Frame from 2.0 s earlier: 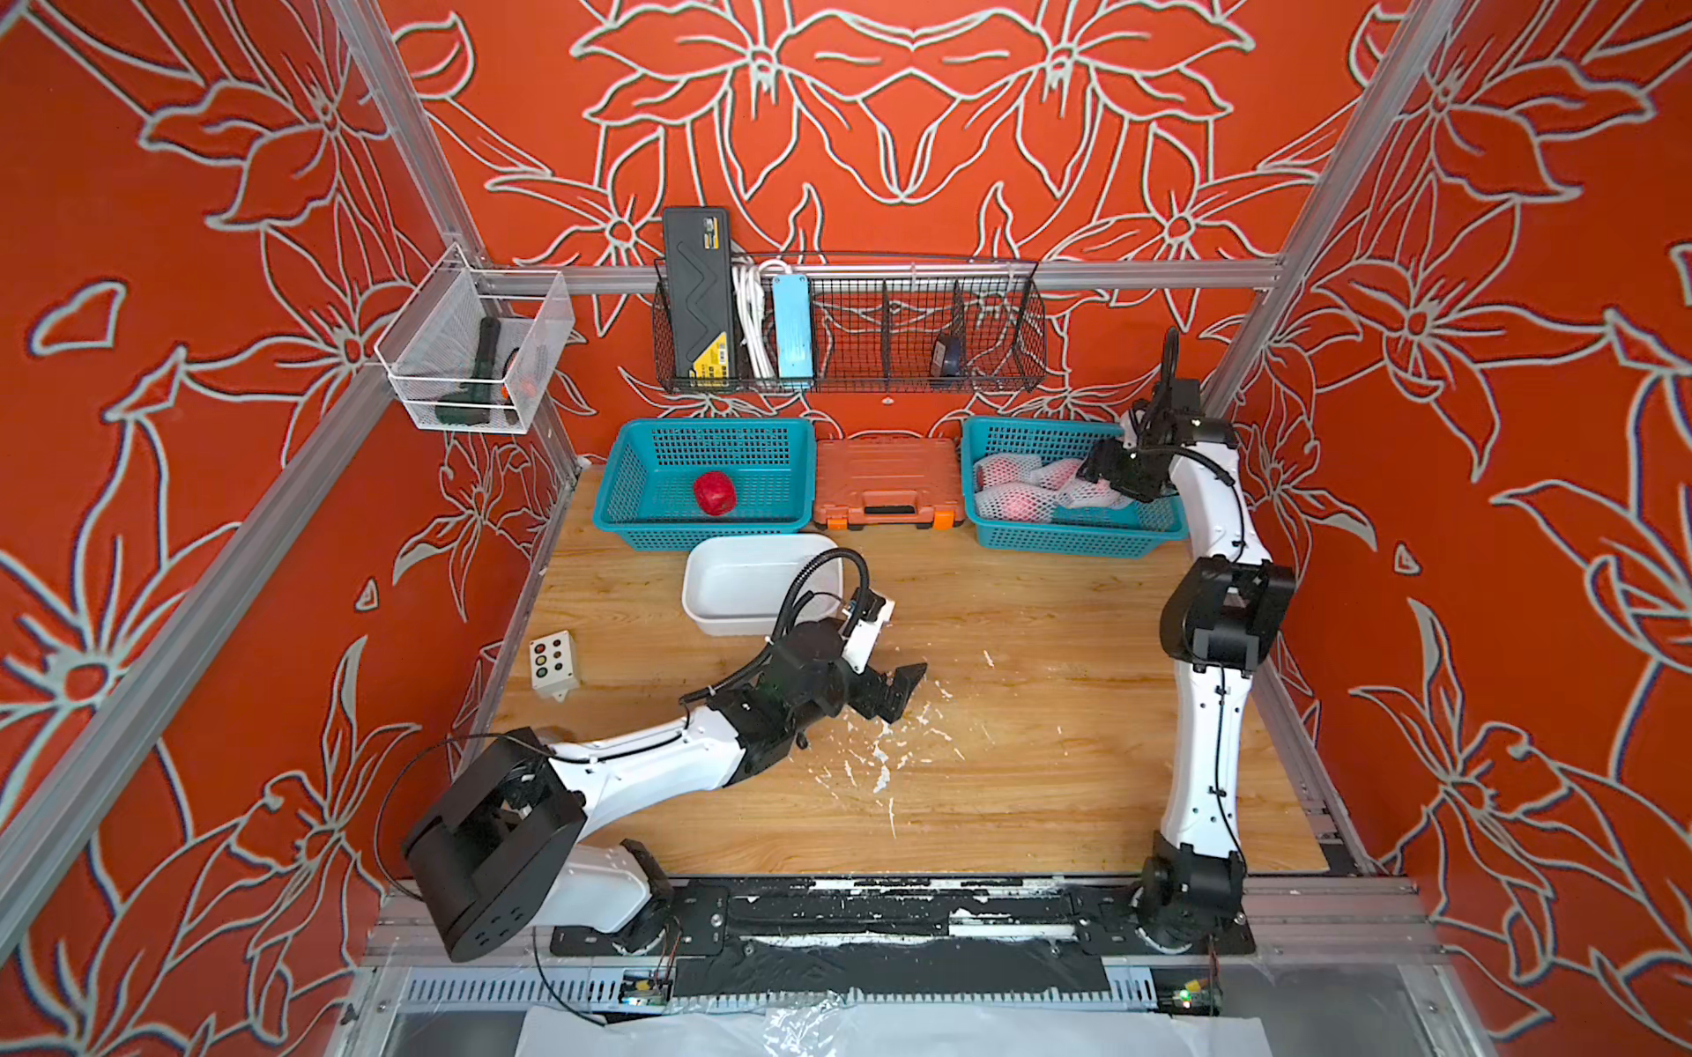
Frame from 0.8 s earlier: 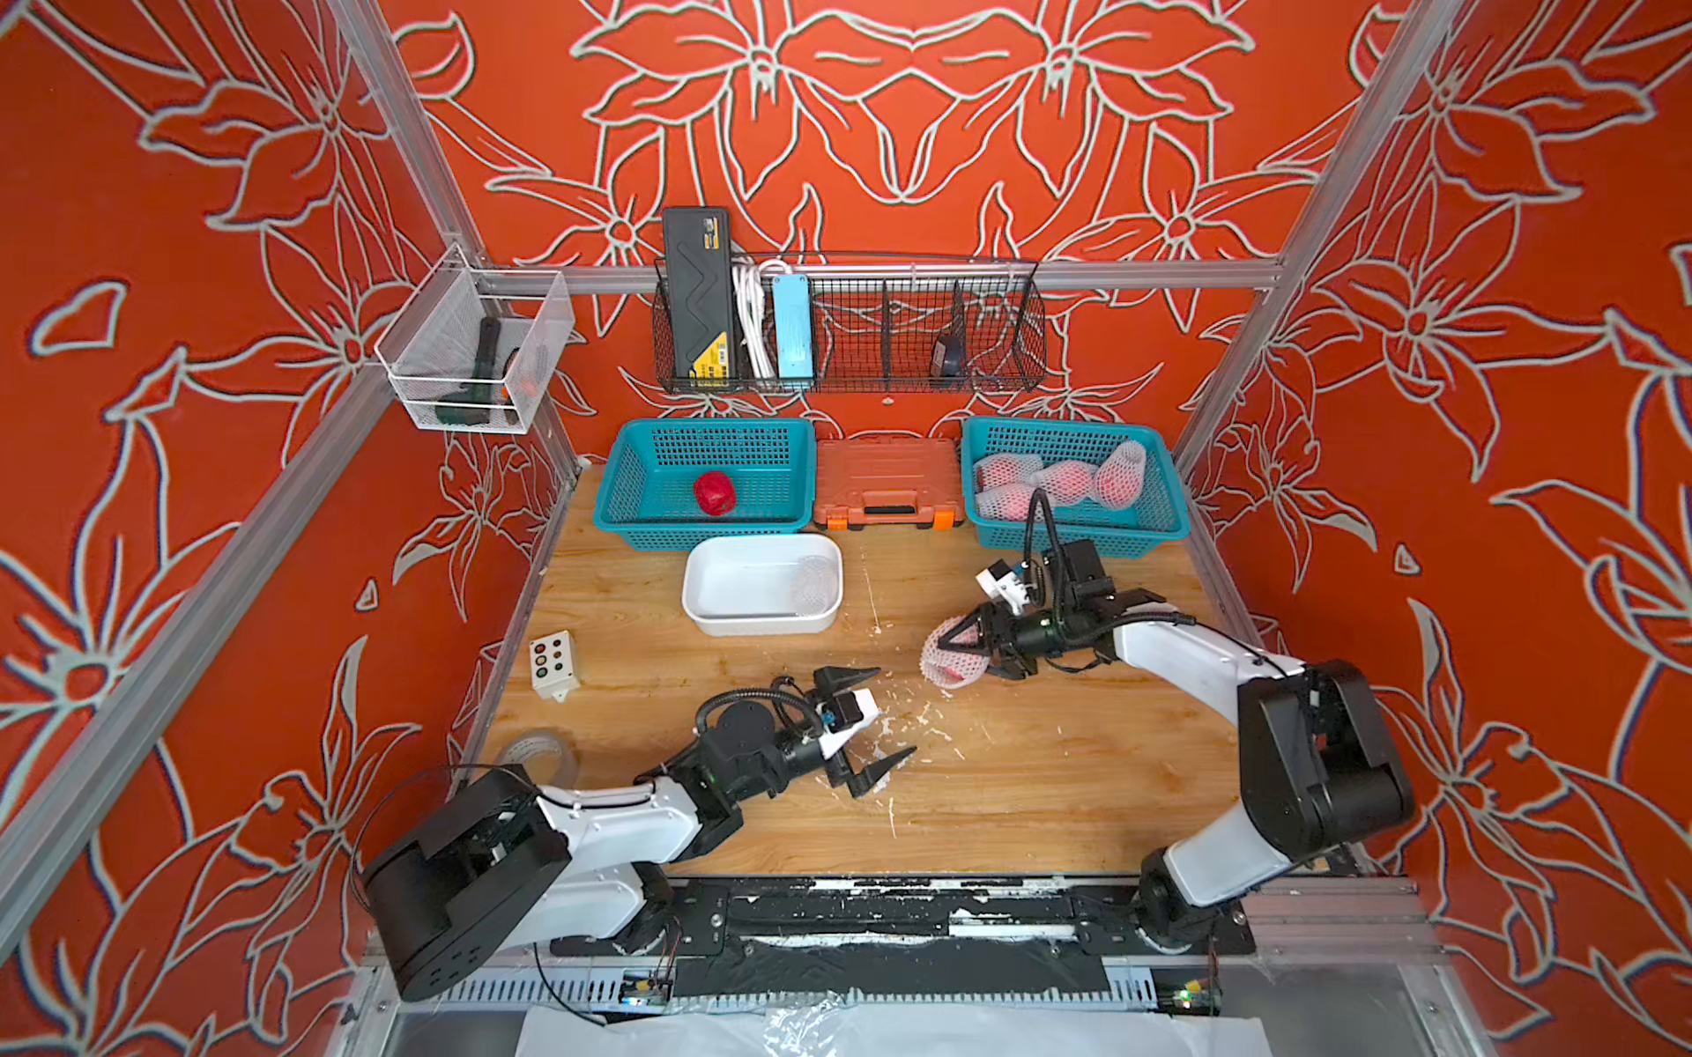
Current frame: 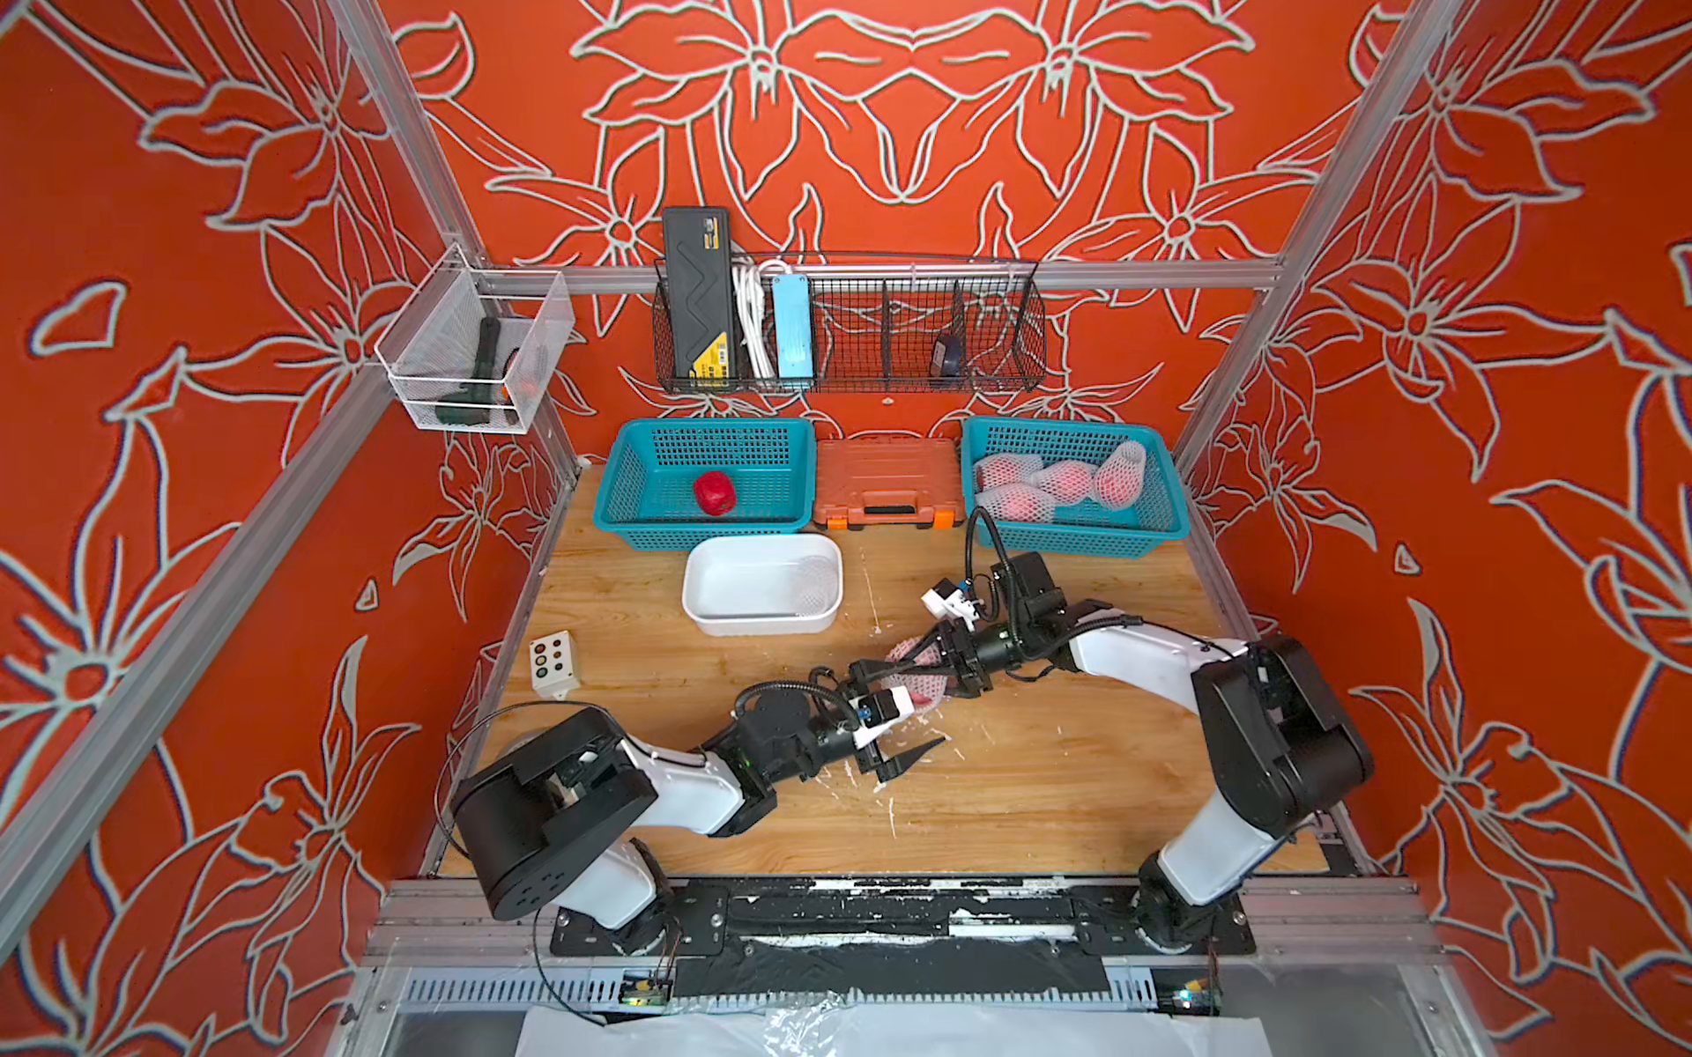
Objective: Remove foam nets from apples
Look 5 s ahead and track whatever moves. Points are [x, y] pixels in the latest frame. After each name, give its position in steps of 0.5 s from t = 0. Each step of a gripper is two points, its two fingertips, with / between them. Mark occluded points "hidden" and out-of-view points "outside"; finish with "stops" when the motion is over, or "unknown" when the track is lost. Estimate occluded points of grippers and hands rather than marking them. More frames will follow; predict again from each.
pinkish red apple: [917, 679] [907, 684] [901, 679] [900, 679] [899, 679] [899, 685] [916, 713] stops
white foam net: [917, 674] [909, 682] [901, 679] [900, 677] [899, 676] [899, 683] [913, 708] [932, 680] [869, 589] [821, 553] [794, 565]
robot's left gripper: [916, 670]/[942, 740] [921, 677]/[937, 714] [915, 687]/[929, 724] [915, 689]/[929, 727] [914, 694]/[921, 709] [915, 696]/[916, 700] [914, 691]/[916, 696] [925, 675]/[928, 680] [863, 553]/[868, 556] [796, 522]/[798, 522] [762, 542]/[764, 541]
robot's right gripper: [897, 671]/[912, 689] [891, 681]/[905, 699] [885, 673]/[898, 695] [884, 671]/[896, 693] [884, 677]/[897, 698] [881, 673]/[901, 697] [903, 662]/[944, 675] [951, 627]/[998, 634] [963, 614]/[1009, 621] [945, 622]/[989, 621] [945, 628]/[992, 626]

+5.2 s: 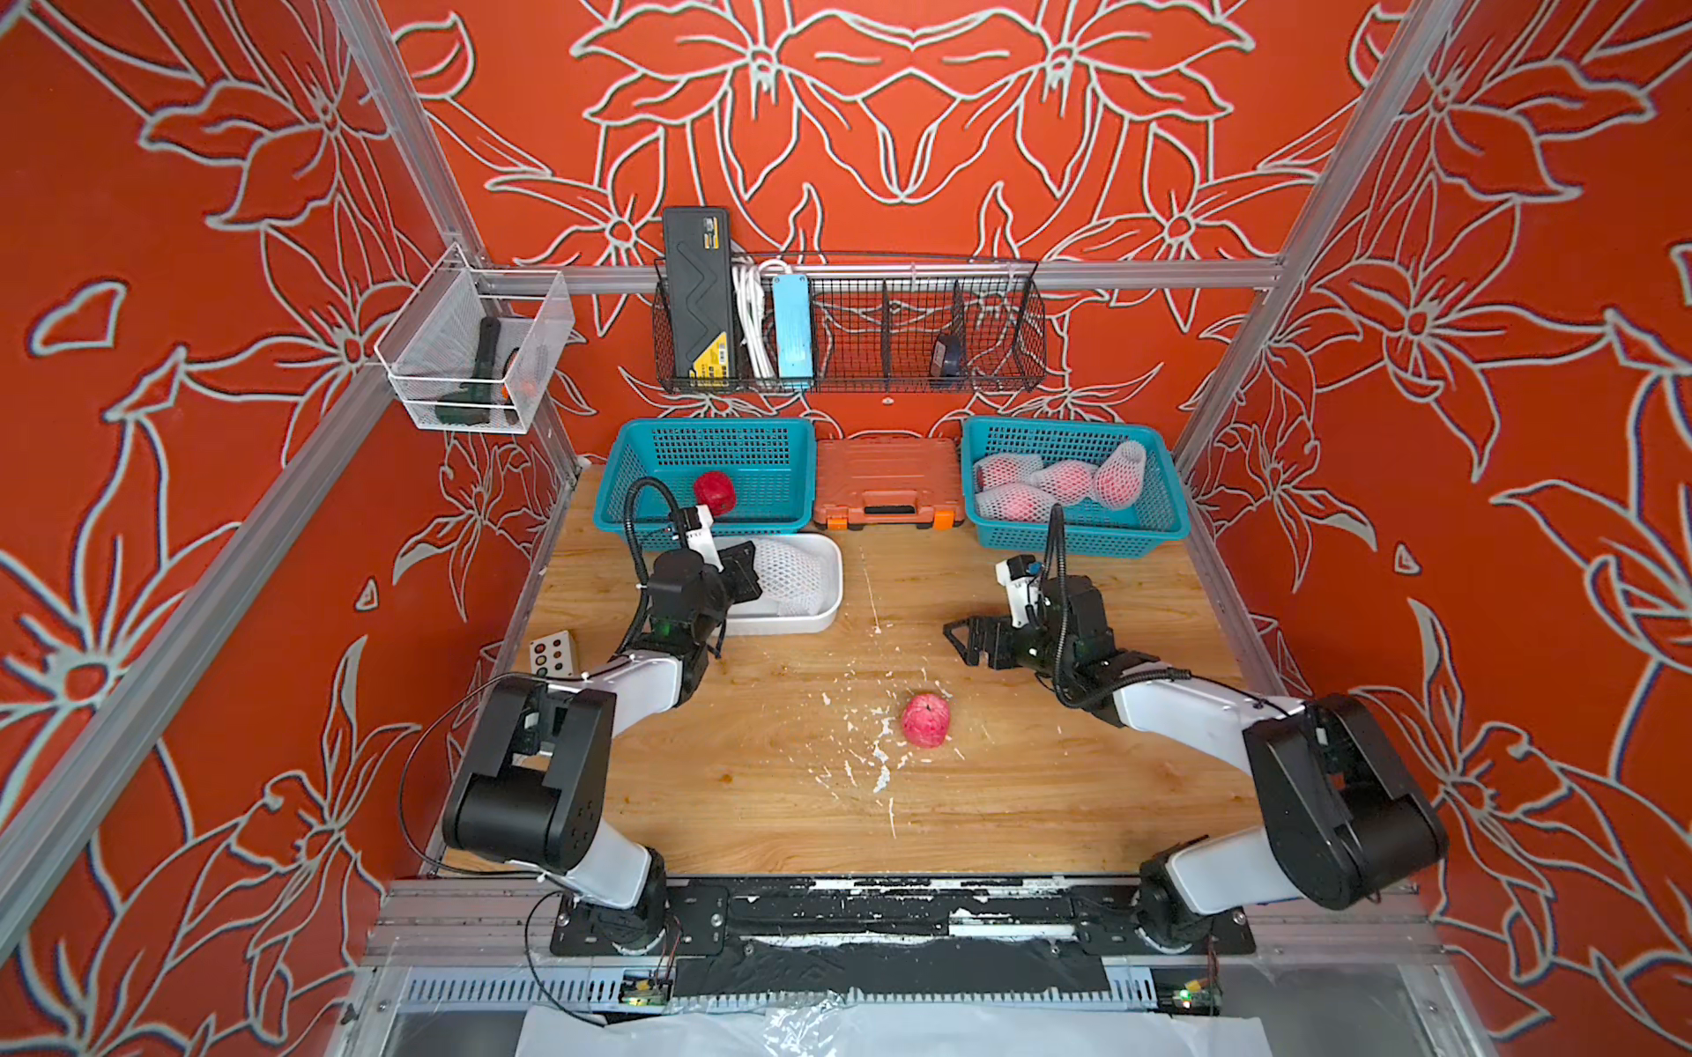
pinkish red apple: [925, 719] [925, 719] [925, 719] [925, 719] [925, 719] [927, 717] [920, 680] [844, 574] [756, 462] [766, 469] [764, 494]
robot's left gripper: [749, 546]/[752, 545] [743, 560]/[764, 555] [698, 533]/[751, 523] [836, 582]/[896, 609] [905, 686]/[950, 737] [918, 701]/[953, 741] [921, 687]/[946, 714] [835, 527]/[867, 540] [741, 457]/[771, 458] [752, 448]/[791, 450] [754, 462]/[799, 463]
robot's right gripper: [945, 629]/[992, 627] [944, 633]/[990, 630] [943, 632]/[989, 629] [947, 629]/[993, 623] [983, 661]/[1034, 654] [987, 645]/[1040, 638] [987, 643]/[1039, 636] [953, 674]/[998, 643] [957, 671]/[1003, 638] [959, 667]/[1007, 636] [967, 660]/[1019, 632]

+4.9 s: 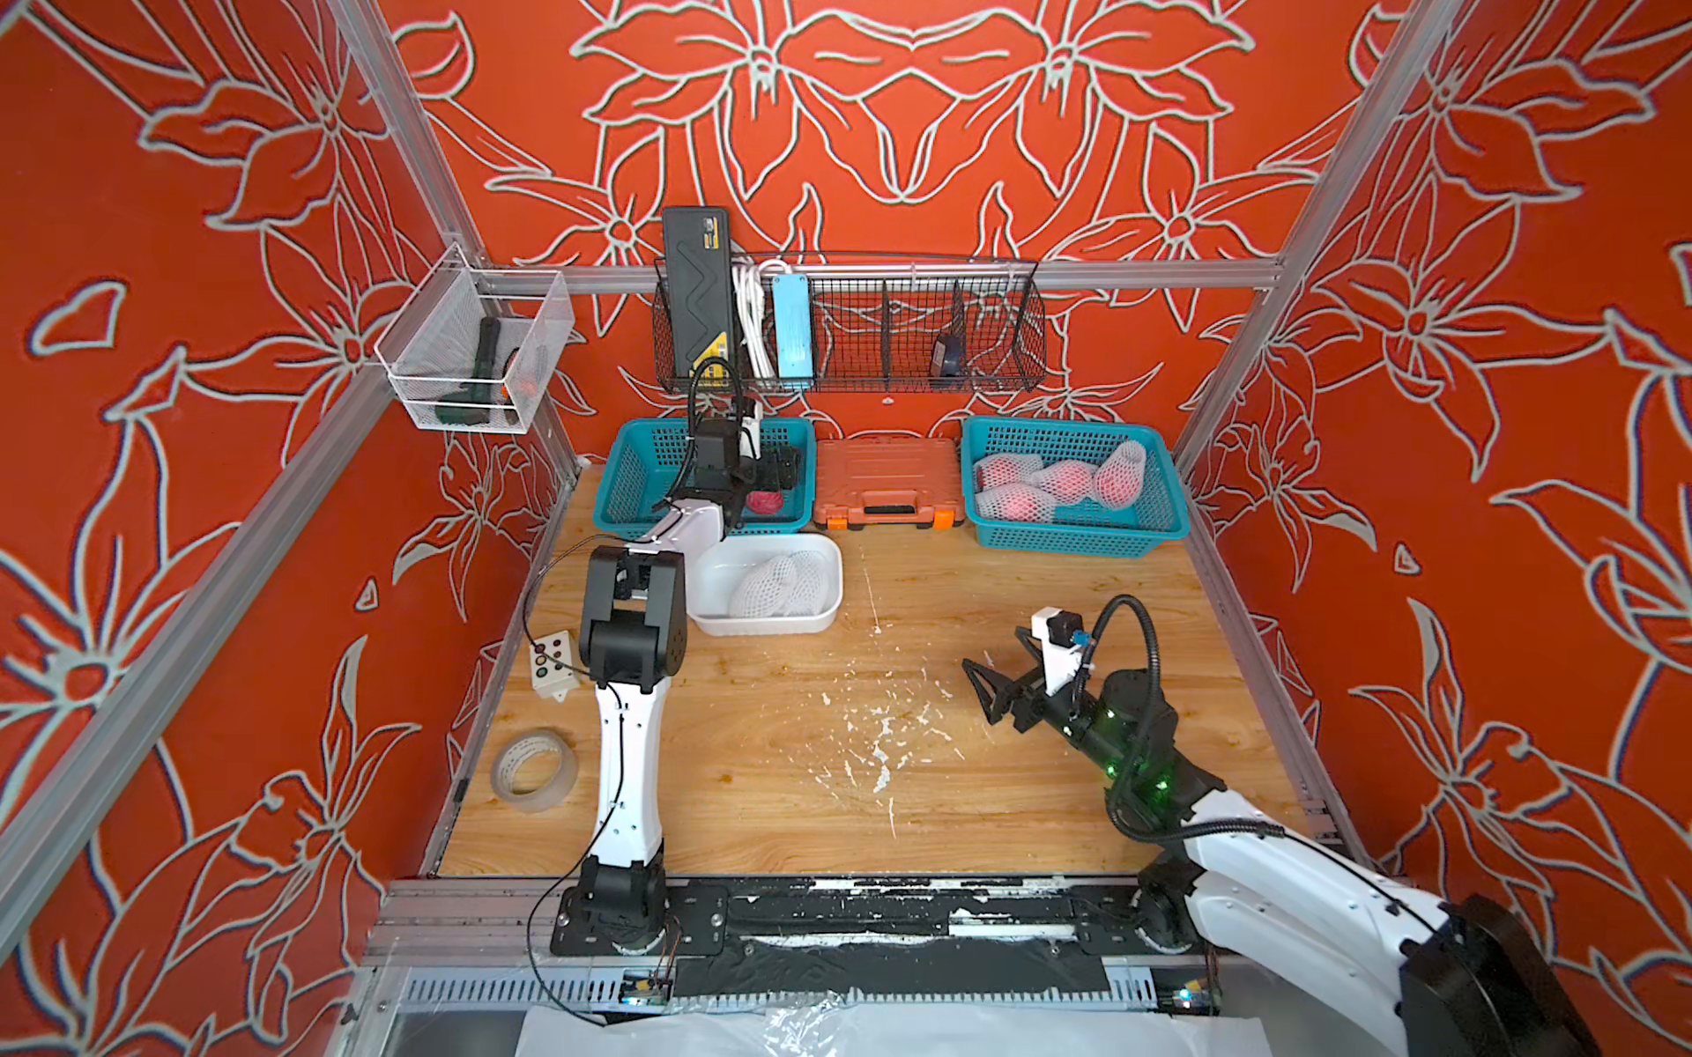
robot's left gripper: [755, 450]/[799, 451] [741, 452]/[791, 455] [814, 516]/[873, 538] [883, 586]/[936, 624] [883, 598]/[934, 636] [883, 602]/[934, 641] [882, 604]/[933, 642] [879, 603]/[930, 640] stops
robot's right gripper: [965, 662]/[1015, 632] [970, 653]/[1026, 629] [1027, 483]/[1088, 492] [1050, 460]/[1104, 471] [1017, 497]/[1062, 511] [1005, 500]/[1046, 514] [997, 501]/[1027, 515] [1001, 487]/[1024, 499] [1018, 461]/[1042, 472] [1031, 470]/[1073, 486] [1018, 505]/[1056, 522]

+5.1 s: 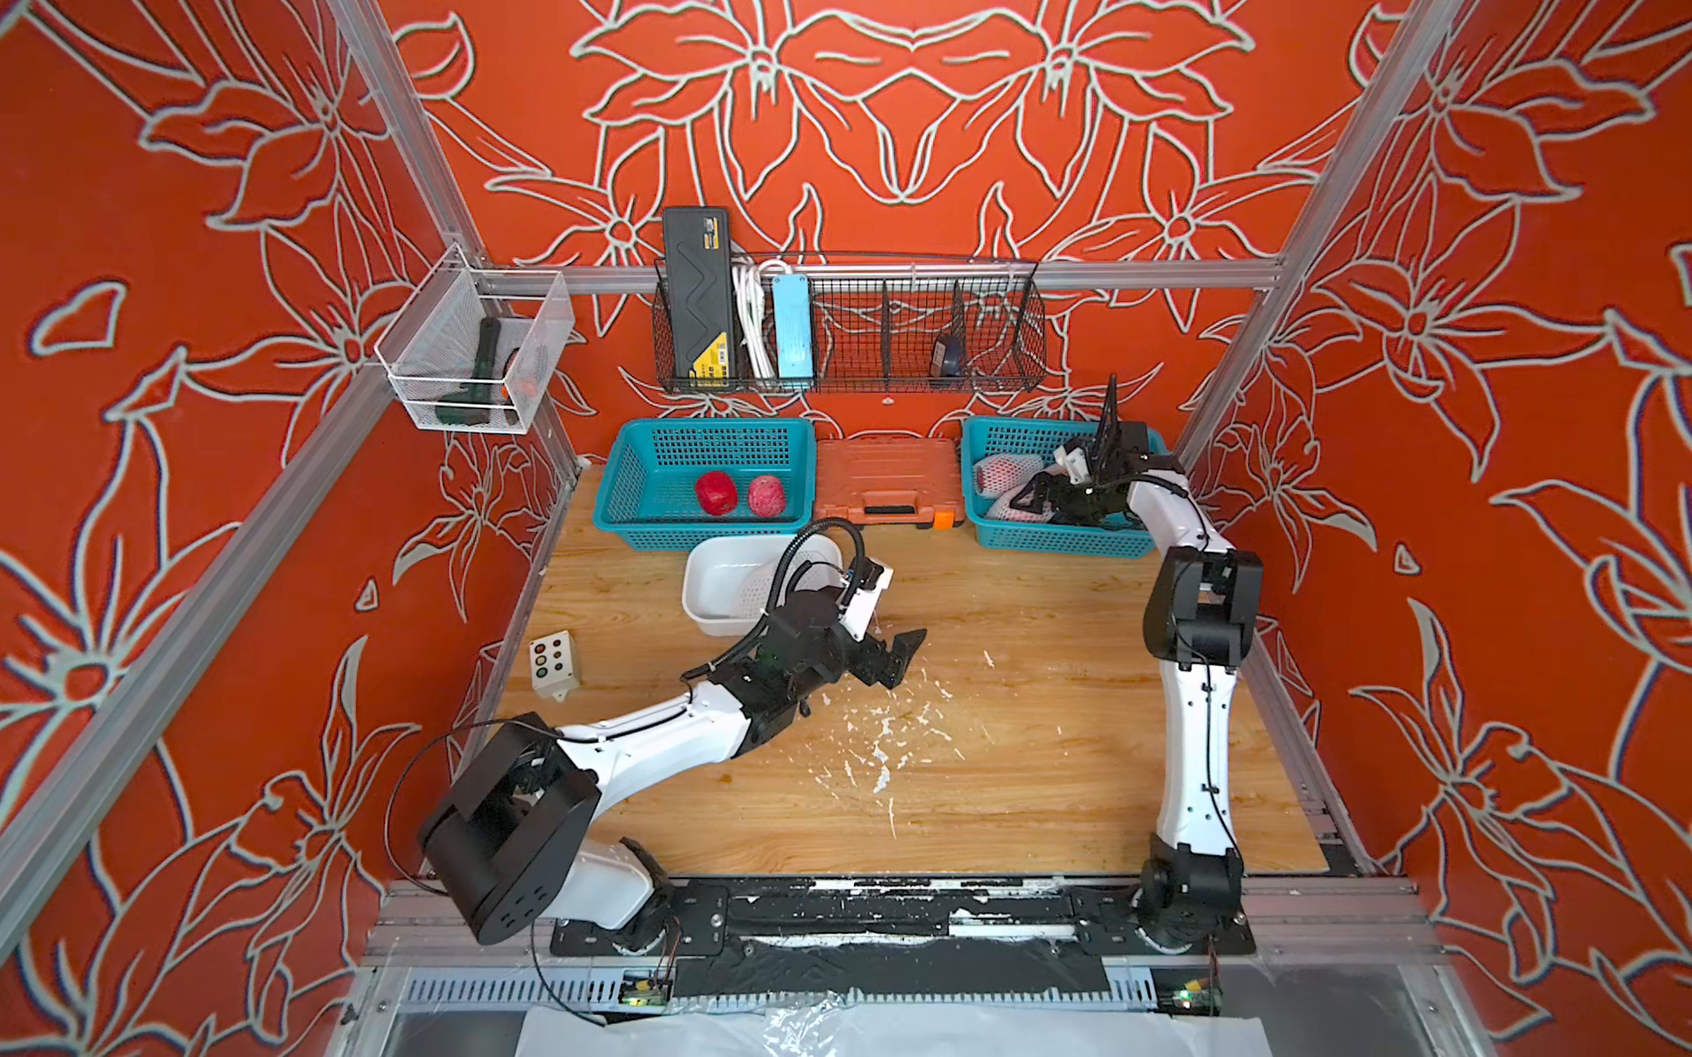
red apple: [1031, 505] [1029, 503] [1025, 501] [1019, 493] [994, 524] [964, 602] [956, 675] [951, 683] [952, 675] stops
white foam net: [1026, 502] [1024, 500] [1021, 497] [1020, 488] [1001, 518] [969, 593] [956, 664] [951, 672] [954, 666] [967, 665] [969, 664]
robot's left gripper: [871, 597]/[924, 634] [871, 601]/[924, 637] [870, 600]/[924, 636] [862, 590]/[918, 626] [837, 614]/[893, 648] [823, 640]/[878, 671] [825, 646]/[880, 677] [830, 651]/[883, 684] [852, 669]/[900, 708] stops
robot's right gripper: [1014, 502]/[1049, 521] [1010, 502]/[1033, 518] [1010, 499]/[1030, 515] [1022, 466]/[1042, 481] [1029, 484]/[1049, 499] [961, 626]/[994, 622] [948, 674]/[985, 652] [935, 681]/[973, 655] [923, 684]/[977, 646] [974, 623]/[1025, 628] [961, 628]/[998, 653]

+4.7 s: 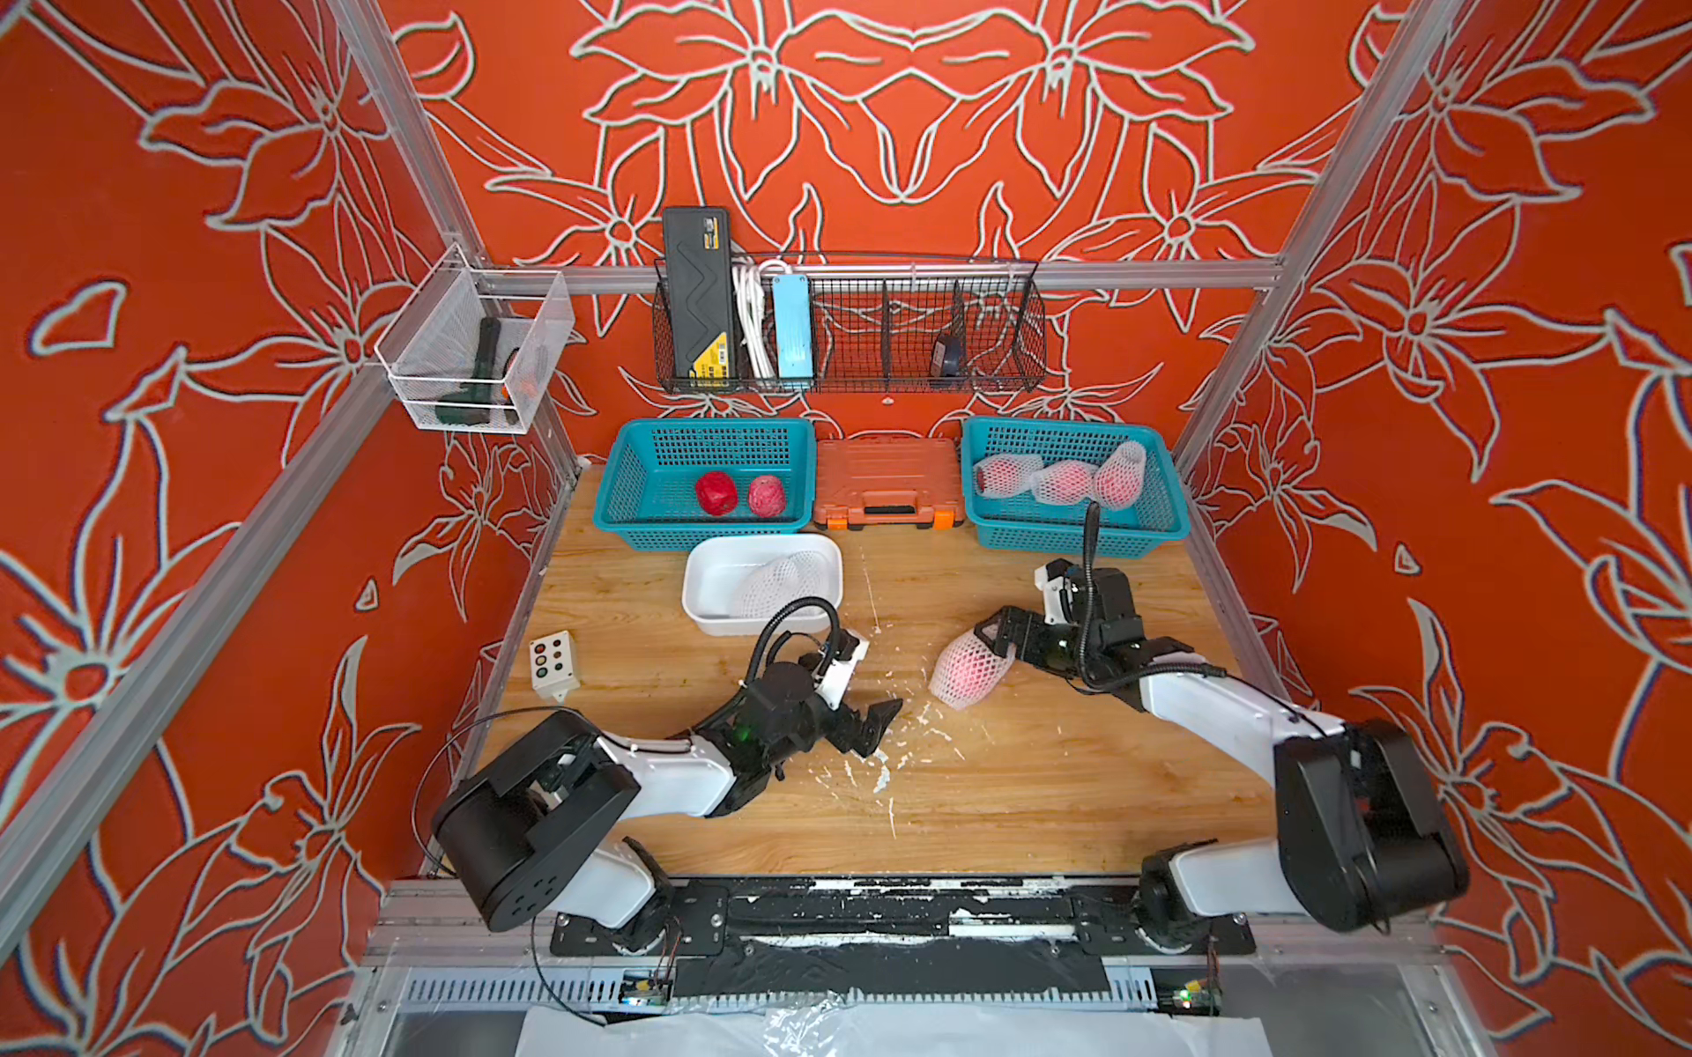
red apple: [965, 674] [962, 671] [957, 674] [947, 672] [937, 670] stops
white foam net: [973, 666] [968, 663] [962, 663] [950, 659] [938, 655] [929, 648] [925, 637] [839, 588] [766, 554] [777, 555] [805, 557]
robot's left gripper: [852, 665]/[901, 704] [852, 663]/[901, 703] [851, 664]/[900, 703] [848, 657]/[898, 696] [830, 645]/[884, 682] [825, 643]/[881, 678] [825, 629]/[881, 668] [735, 605]/[798, 615] [704, 624]/[768, 623] stops
robot's right gripper: [975, 630]/[1021, 647] [957, 626]/[989, 651] [951, 624]/[969, 640] [959, 632]/[960, 633] [921, 625]/[923, 624] [915, 626]/[917, 625] [916, 605]/[918, 604] [831, 509]/[832, 509] [763, 516]/[764, 517] [779, 532]/[798, 539] [790, 495]/[810, 497]

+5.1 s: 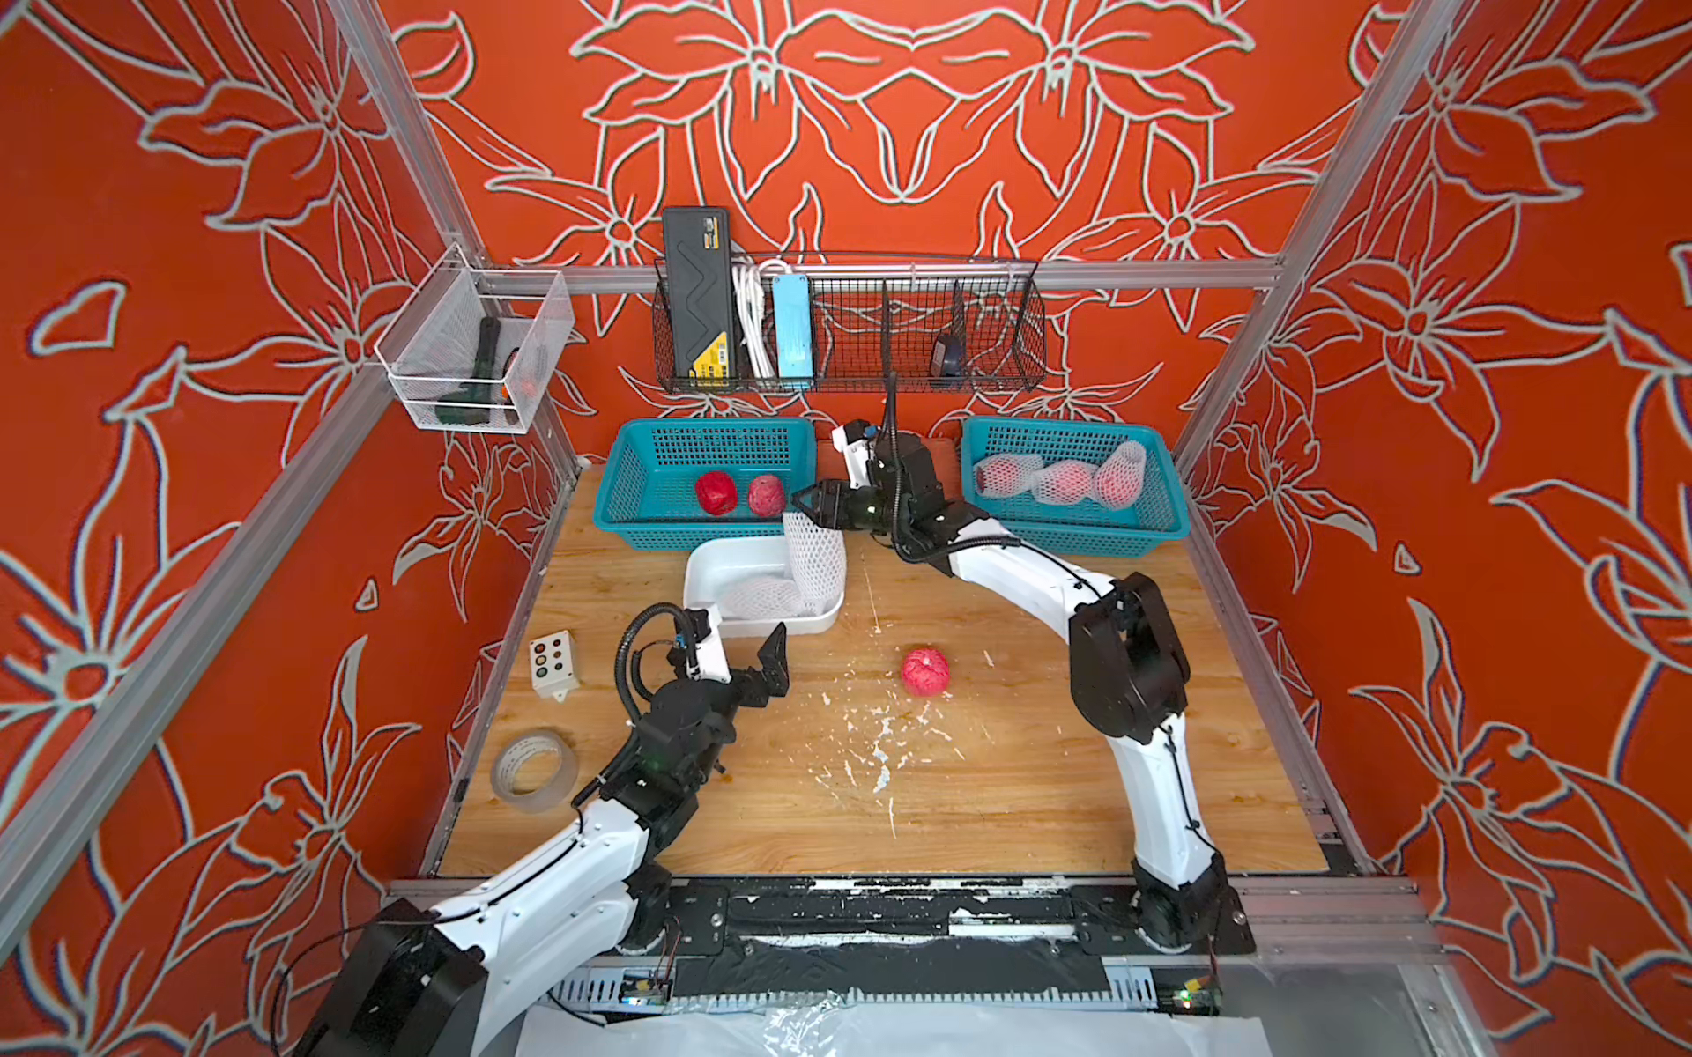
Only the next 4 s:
robot's left gripper: [717, 623]/[782, 626] [719, 622]/[783, 624] [729, 599]/[785, 601] [745, 579]/[799, 585] [738, 574]/[791, 578] [805, 574]/[867, 594] [895, 652]/[948, 689] [908, 656]/[959, 693] [924, 654]/[954, 677]
robot's right gripper: [791, 499]/[809, 500] [744, 512]/[755, 510] [719, 527]/[740, 521] [722, 499]/[746, 500] [743, 503]/[765, 507] [920, 512]/[958, 510] [1017, 685]/[1075, 674] [988, 696]/[1038, 671] [987, 690]/[1038, 664]

